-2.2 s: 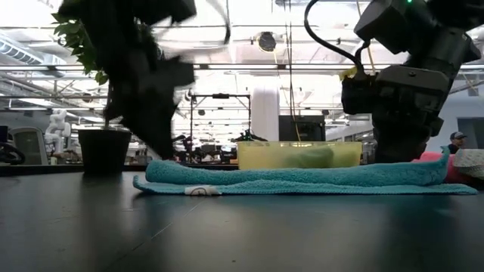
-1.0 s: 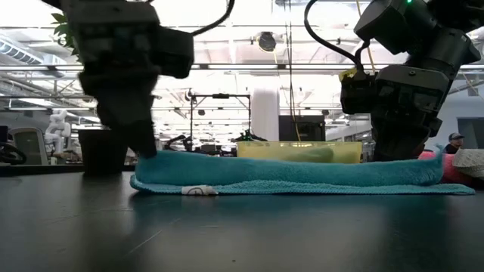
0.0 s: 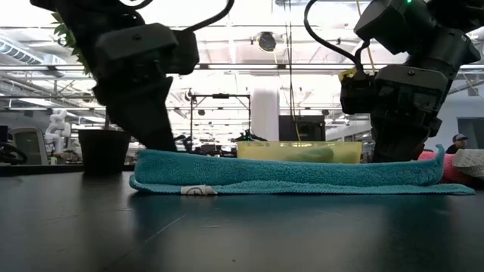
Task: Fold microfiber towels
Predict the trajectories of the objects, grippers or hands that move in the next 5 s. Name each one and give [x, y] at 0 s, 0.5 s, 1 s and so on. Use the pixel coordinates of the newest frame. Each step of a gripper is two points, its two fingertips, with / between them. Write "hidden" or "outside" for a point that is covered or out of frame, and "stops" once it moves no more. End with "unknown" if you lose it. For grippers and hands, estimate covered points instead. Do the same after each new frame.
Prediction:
left gripper: [168, 164]/[175, 161] [140, 175]/[149, 172] [163, 145]/[171, 141] [170, 154]/[176, 152] [171, 165]/[177, 162] [169, 170]/[176, 167] [166, 172]/[172, 169] [163, 173]/[169, 169] [160, 174]/[165, 169] stops
right gripper: [382, 174]/[376, 171] [382, 174]/[376, 171] [372, 150]/[366, 145] [380, 156]/[373, 154] [373, 163]/[368, 160] [379, 167]/[374, 164] [381, 169]/[376, 166] [379, 169]/[374, 167] [377, 170]/[371, 167] [374, 171]/[368, 168] [371, 172]/[364, 168]

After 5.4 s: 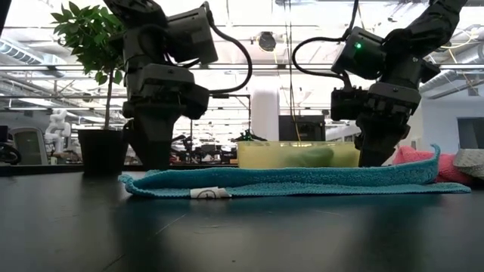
teal microfiber towel: [287, 181] [287, 181] [288, 181] [282, 179] [271, 176] [271, 168] [271, 161] [271, 158] [276, 162] [283, 168] [283, 169]
left gripper: [157, 176]/[163, 171] [159, 176]/[167, 171] [158, 176]/[166, 172] [157, 173]/[164, 171] [157, 169]/[163, 168] [162, 154]/[168, 152] [161, 145]/[167, 143] [151, 143]/[157, 140] [140, 140]/[147, 137] [152, 137]/[163, 128] [174, 147]/[186, 138]
right gripper: [369, 173]/[361, 168] [369, 173]/[361, 168] [369, 173]/[362, 170] [364, 172]/[357, 169] [355, 169]/[348, 167] [358, 155]/[352, 152] [364, 139]/[358, 136] [380, 132]/[374, 129] [399, 141]/[392, 138] [409, 147]/[402, 144] [409, 147]/[402, 144]

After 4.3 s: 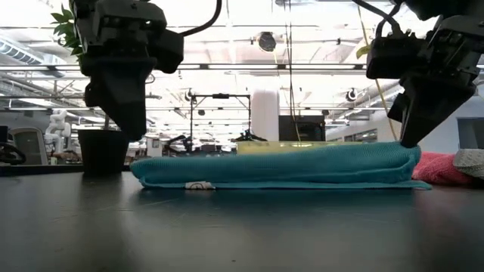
teal microfiber towel: [283, 168] [283, 168] [284, 169] [287, 171] [290, 173] [292, 174] [293, 176] stops
left gripper: [134, 141]/[143, 135] [180, 131]/[193, 118] [165, 172]/[175, 169] [171, 174]/[171, 171] [177, 176]/[168, 172] stops
right gripper: [409, 147]/[402, 144] [408, 147]/[401, 144] [410, 147]/[403, 144] [416, 149]/[409, 145] [422, 150]/[415, 147] [417, 154]/[409, 151] [395, 165]/[387, 162] [373, 175]/[364, 172] [375, 180]/[367, 177] [407, 172]/[400, 170] [387, 152]/[382, 149]

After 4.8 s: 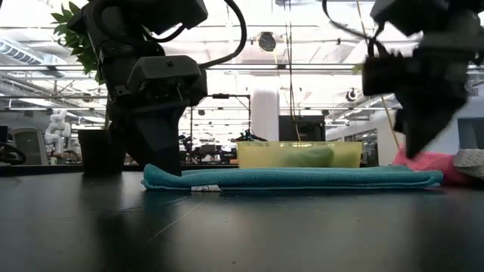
teal microfiber towel: [292, 178] [292, 178] [294, 178] [302, 179] [303, 179] [301, 179] [299, 178] [296, 178] [294, 179] [292, 179] [289, 178]
left gripper: [178, 178]/[165, 173] [178, 178]/[165, 173] [181, 177]/[167, 173] [187, 177]/[170, 173] stops
right gripper: [411, 159]/[407, 155] [350, 141]/[346, 139] [291, 158]/[286, 153] [301, 174]/[294, 171] [340, 171]/[333, 168] [307, 160]/[300, 156] [274, 149]/[268, 145] [264, 152]/[258, 147] [289, 174]/[282, 170] [314, 182]/[307, 178] [337, 135]/[331, 132]

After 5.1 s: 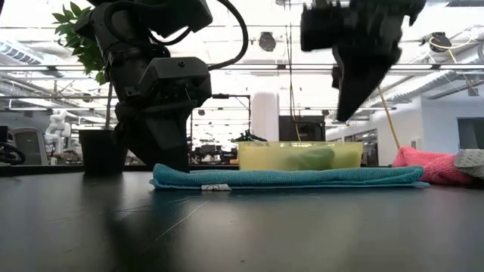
right gripper: [343, 122]/[338, 119] [305, 160]/[299, 157] [325, 150]/[320, 147] [345, 142]/[340, 139] [362, 157]/[355, 154] [385, 175]/[373, 173] [345, 146]/[337, 143] [306, 117]/[301, 113] [269, 140]/[264, 135] [257, 163]/[252, 158] [273, 169]/[267, 165]

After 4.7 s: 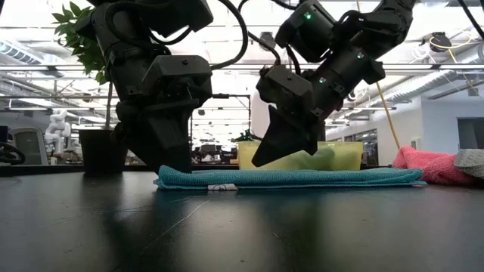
right gripper: [257, 167]/[252, 162] [281, 170]/[275, 166] [304, 174]/[298, 171] [361, 158]/[357, 155] [365, 151]/[359, 148] [370, 156]/[364, 153] [375, 160]/[369, 157] [381, 166]/[375, 163] [383, 173]/[376, 170] [368, 171]/[361, 168] [368, 163]/[362, 160]

